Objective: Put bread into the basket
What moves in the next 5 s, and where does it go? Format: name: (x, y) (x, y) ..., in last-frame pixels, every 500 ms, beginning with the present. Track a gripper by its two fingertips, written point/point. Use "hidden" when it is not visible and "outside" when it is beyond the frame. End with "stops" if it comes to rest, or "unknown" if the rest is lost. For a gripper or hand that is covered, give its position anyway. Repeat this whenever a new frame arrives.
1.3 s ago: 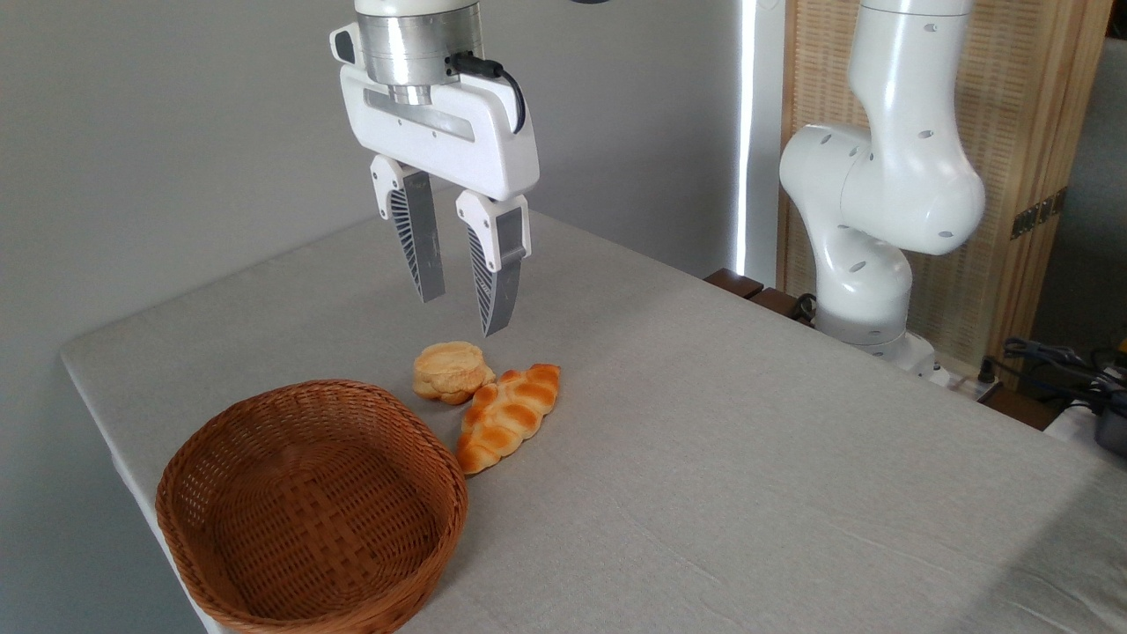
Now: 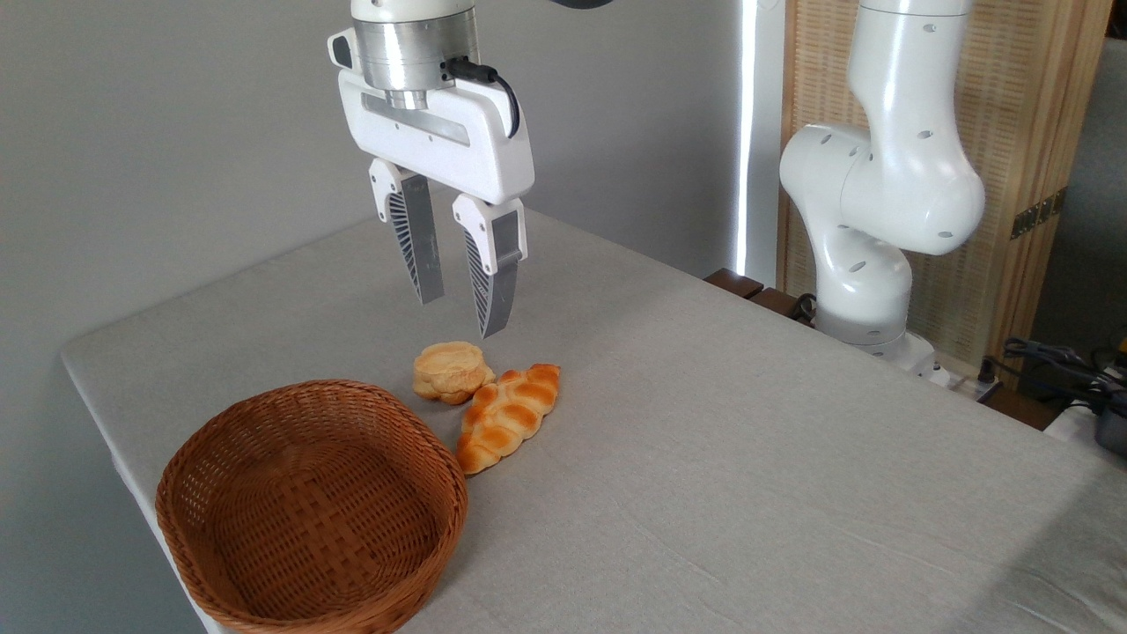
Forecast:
round bread bun: (453, 372) (453, 372) (453, 372) (451, 372) (454, 373) (454, 373) (415, 366) (376, 359) (336, 352) (320, 429) (318, 480)
robot gripper: (431, 301)/(493, 335) (421, 305)/(463, 340) (436, 331)/(469, 366) (440, 349)/(467, 382) (446, 361)/(465, 387) (446, 363)/(465, 387) (406, 352)/(428, 377) (366, 340)/(391, 366) (326, 329)/(354, 356) (296, 339)/(333, 380) (303, 339)/(345, 384)

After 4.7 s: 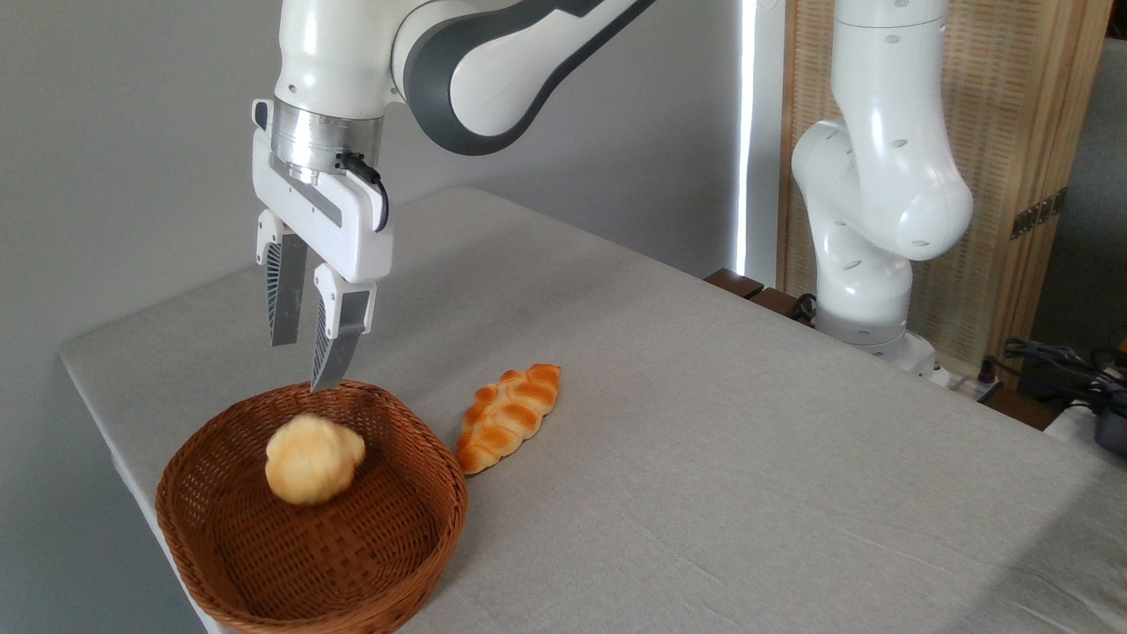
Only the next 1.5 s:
round bread bun: (313, 460) (321, 493) (313, 548) (313, 548)
robot gripper: (284, 343)/(324, 389) (315, 336)/(359, 380) (407, 322)/(453, 354) (426, 311)/(473, 351)

